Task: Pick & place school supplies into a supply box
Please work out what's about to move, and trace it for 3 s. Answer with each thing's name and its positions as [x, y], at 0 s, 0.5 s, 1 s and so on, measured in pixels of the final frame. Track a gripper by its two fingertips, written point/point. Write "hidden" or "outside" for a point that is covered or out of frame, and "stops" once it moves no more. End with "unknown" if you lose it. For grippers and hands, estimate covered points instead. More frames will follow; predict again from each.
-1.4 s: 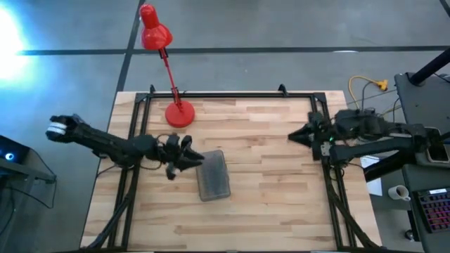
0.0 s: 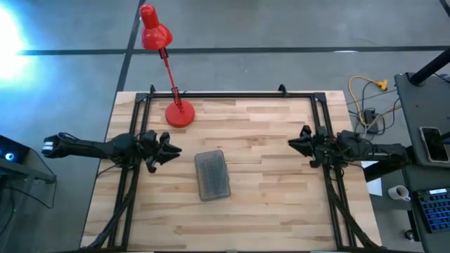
robot's left gripper: [184, 153]/[183, 156] [187, 156]/[186, 159] [188, 158]/[188, 161] [189, 160]/[189, 163] stops
robot's right gripper: [289, 143]/[288, 142] [282, 150]/[282, 148] stops

